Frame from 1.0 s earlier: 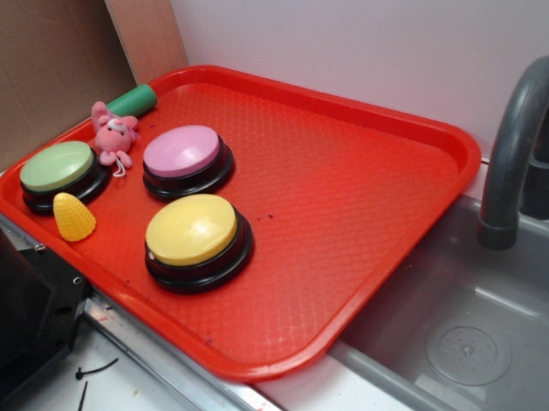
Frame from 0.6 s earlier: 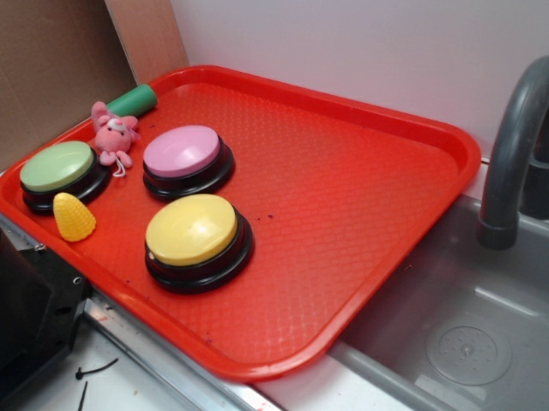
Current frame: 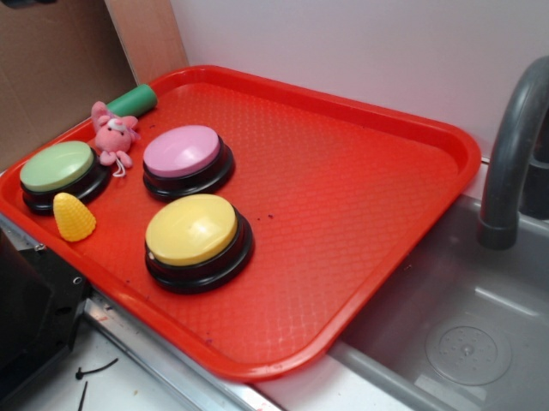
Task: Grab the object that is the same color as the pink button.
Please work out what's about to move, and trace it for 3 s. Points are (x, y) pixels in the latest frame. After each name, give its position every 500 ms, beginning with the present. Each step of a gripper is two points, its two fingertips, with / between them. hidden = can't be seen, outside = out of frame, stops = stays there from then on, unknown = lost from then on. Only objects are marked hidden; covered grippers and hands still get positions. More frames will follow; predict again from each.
pink plush bunny: (114, 137) (114, 137) (114, 137) (114, 137) (114, 138) (113, 134) (106, 82)
robot's right gripper: outside/(44, 0) (10, 53)/(79, 38) (44, 94)/(107, 77) (78, 122)/(133, 102) (98, 142)/(147, 120) (103, 146)/(138, 130) (116, 75)/(146, 67)

